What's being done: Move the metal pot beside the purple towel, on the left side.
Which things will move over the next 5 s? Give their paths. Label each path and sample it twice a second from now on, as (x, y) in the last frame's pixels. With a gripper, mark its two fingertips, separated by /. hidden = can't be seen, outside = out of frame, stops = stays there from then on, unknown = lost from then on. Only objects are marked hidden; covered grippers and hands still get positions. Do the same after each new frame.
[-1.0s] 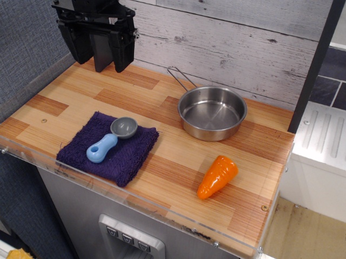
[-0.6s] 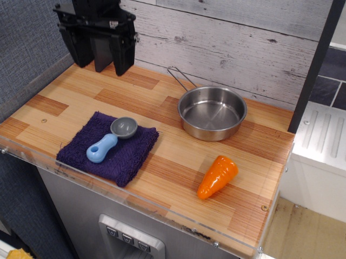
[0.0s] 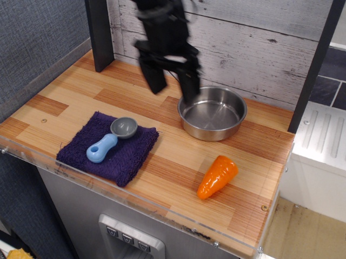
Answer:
metal pot with wire handle: (211, 112) (211, 112) (210, 111) (193, 86) (176, 61) (101, 78) (44, 104) (43, 119) (49, 123) (56, 126) (57, 126)
purple towel: (109, 148) (109, 148) (109, 148) (109, 148) (109, 148) (109, 148) (109, 148) (109, 149) (114, 150) (120, 152) (120, 152)
gray scoop with blue handle: (112, 139) (112, 139) (112, 139) (112, 139) (112, 139) (112, 139) (112, 139) (113, 139) (117, 141) (123, 142) (124, 142)
black robot gripper: (156, 92)/(189, 103) (187, 111)/(209, 123) (217, 131)/(228, 143) (205, 101)/(215, 111) (192, 71)/(203, 79) (123, 87)/(133, 94) (64, 112)/(74, 118) (60, 131)/(70, 137) (64, 138)/(77, 145) (102, 93)/(132, 109) (136, 81)/(171, 99)

